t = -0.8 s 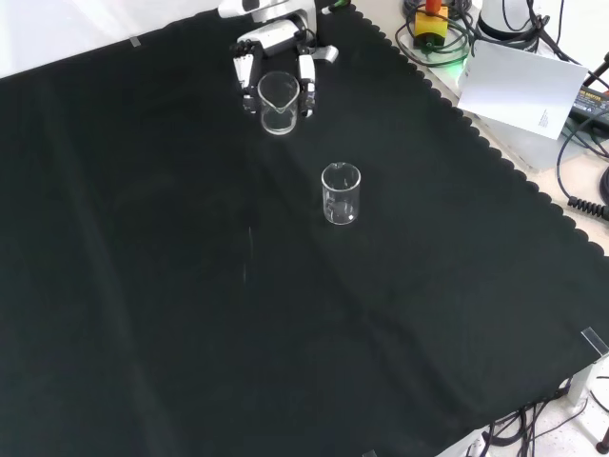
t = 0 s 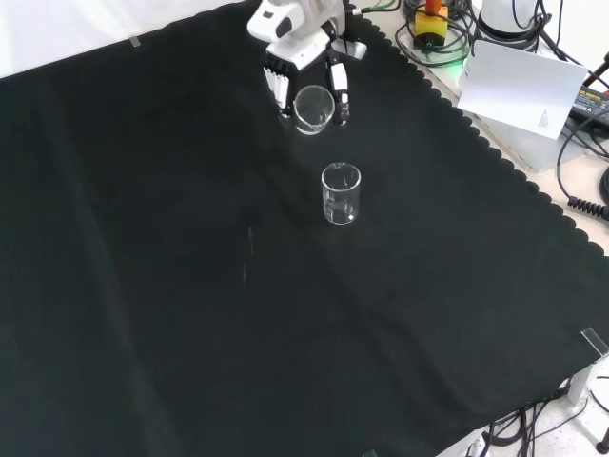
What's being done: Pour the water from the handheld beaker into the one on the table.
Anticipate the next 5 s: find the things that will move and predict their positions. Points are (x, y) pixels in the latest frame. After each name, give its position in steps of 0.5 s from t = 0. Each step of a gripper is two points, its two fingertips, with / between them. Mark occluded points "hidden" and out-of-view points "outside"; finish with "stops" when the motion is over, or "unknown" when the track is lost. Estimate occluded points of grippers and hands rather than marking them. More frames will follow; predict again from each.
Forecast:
clear glass beaker: (313, 109) (323, 117) (332, 125) (342, 132) (337, 132) (339, 135) (339, 137) stops
white robot gripper: (286, 122)/(343, 121) (295, 130)/(351, 125) (304, 138)/(360, 130) (313, 146)/(369, 134) (309, 147)/(364, 134) (311, 151)/(366, 136) (312, 154)/(366, 138) (313, 156)/(366, 140) stops

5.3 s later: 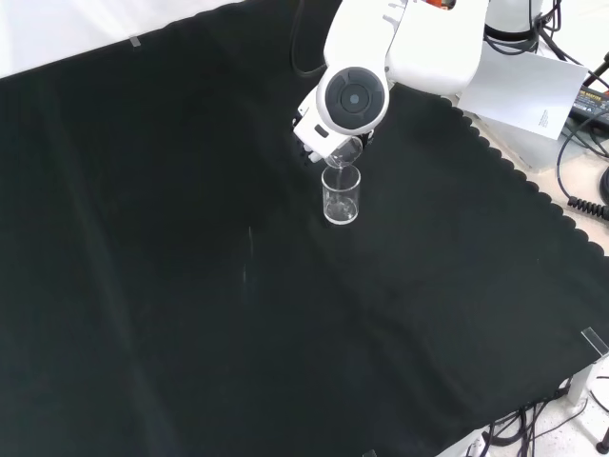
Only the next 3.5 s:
white robot gripper: (314, 160)/(367, 142) (315, 160)/(368, 141) (314, 159)/(366, 139) (314, 158)/(366, 138) (313, 159)/(366, 141) (313, 156)/(368, 142) (309, 151)/(367, 140) (303, 145)/(362, 136)

